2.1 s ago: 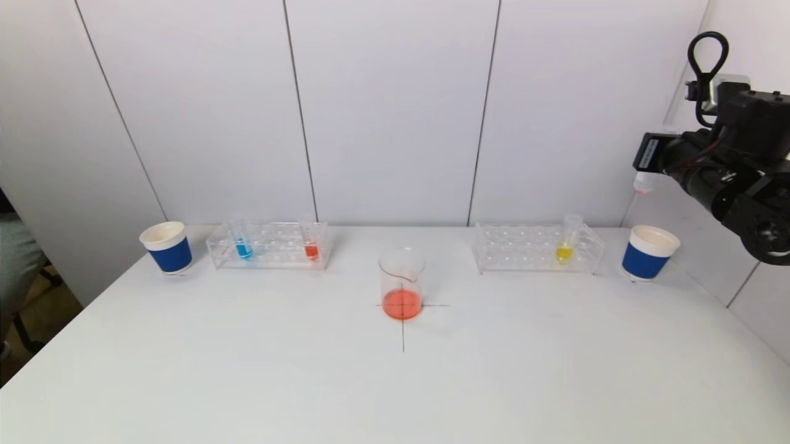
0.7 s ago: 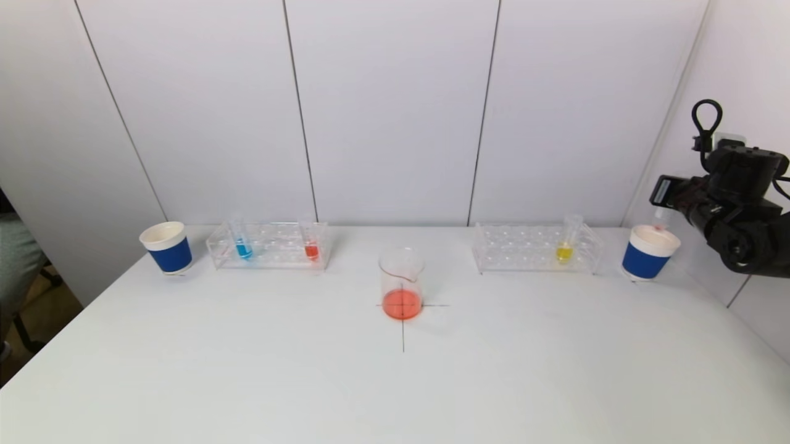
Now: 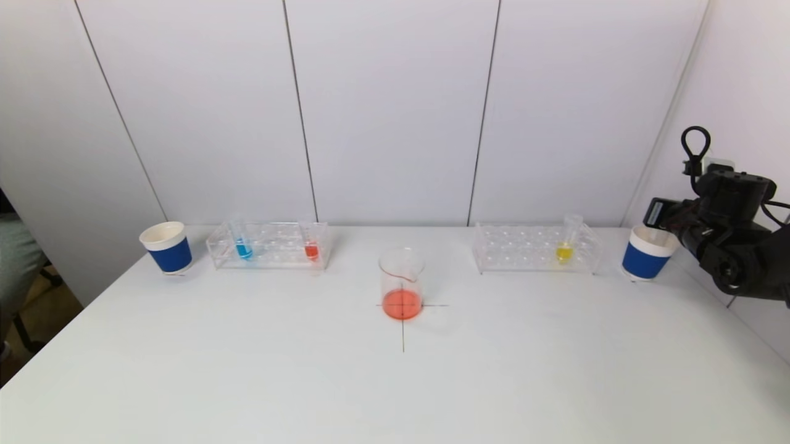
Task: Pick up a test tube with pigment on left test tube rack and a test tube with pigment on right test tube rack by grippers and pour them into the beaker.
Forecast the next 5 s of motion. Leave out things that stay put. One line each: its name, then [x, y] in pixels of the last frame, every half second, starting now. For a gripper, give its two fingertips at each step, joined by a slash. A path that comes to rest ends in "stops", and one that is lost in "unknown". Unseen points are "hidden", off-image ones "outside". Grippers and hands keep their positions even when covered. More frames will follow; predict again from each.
clear test tube with red residue: [658, 224] [655, 231] [654, 233] [653, 239] [652, 245] stops
robot's right gripper: [666, 199]/[680, 203] [663, 206]/[677, 209] [662, 208]/[677, 211] [661, 207]/[676, 211] [647, 204]/[692, 215] [644, 199]/[702, 214] [633, 182]/[693, 196] [627, 181]/[693, 195] [694, 189]/[778, 208] outside outside

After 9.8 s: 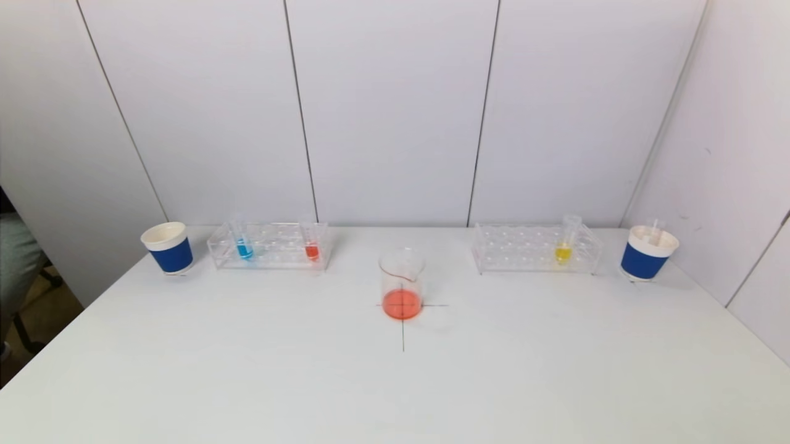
robot's left gripper: outside outside outside [36, 156]/[117, 168] [134, 152]/[197, 162] [157, 169]/[209, 177] [178, 186]/[225, 193] [193, 201]/[237, 208] [198, 208]/[240, 215] [205, 215]/[246, 223] [209, 215]/[249, 224]

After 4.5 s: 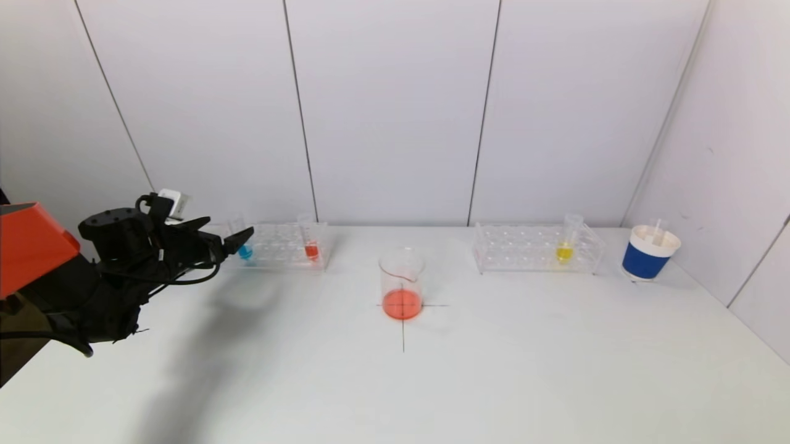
robot's left gripper: [205, 215]/[246, 224] [209, 215]/[249, 224] [212, 212]/[251, 221] [213, 212]/[252, 220] [214, 211]/[253, 220] [215, 211]/[253, 220] [217, 213]/[256, 222] [217, 214]/[256, 222] [221, 215]/[253, 222] [233, 217]/[242, 219] [233, 218]/[242, 219]

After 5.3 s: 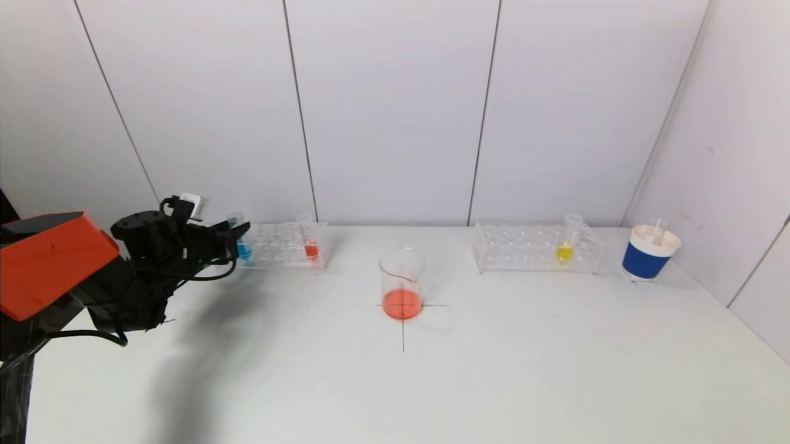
test tube with blue pigment: [239, 237] [234, 224] [226, 205] [216, 179] [225, 151] [263, 135] [308, 150] [349, 172] [371, 184] [393, 197] [410, 208]
robot's left gripper: [233, 217]/[242, 219] [228, 207]/[238, 209] [220, 188]/[230, 190] [208, 160]/[219, 162] [209, 126]/[220, 129] [251, 103]/[263, 107] [312, 111]/[324, 119] [352, 141]/[362, 152] [381, 161]/[388, 174] [418, 169]/[422, 184] [429, 195]/[431, 210]

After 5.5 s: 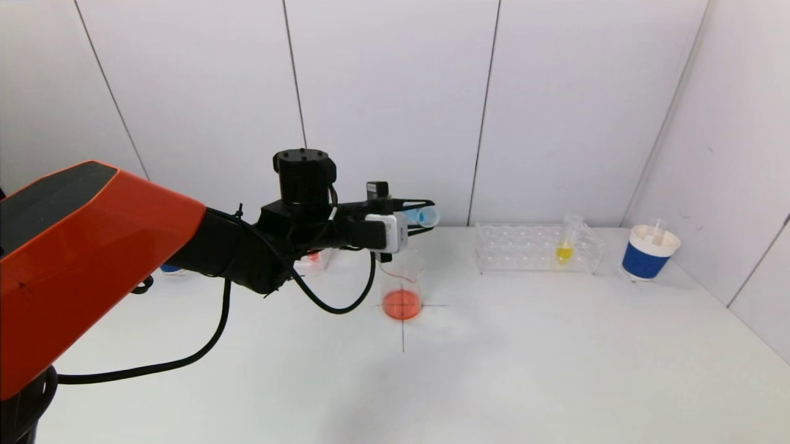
test tube with blue pigment: [415, 217] [398, 212] [384, 210] [386, 220] [387, 226] [387, 228] [385, 229] [384, 227] [386, 225] stops
robot's left gripper: [432, 200]/[433, 215] [420, 200]/[421, 214] [400, 193]/[401, 207] [400, 208]/[400, 221] [400, 216]/[399, 229] [399, 220]/[398, 233] [399, 221]/[397, 233] [397, 218]/[396, 229] stops

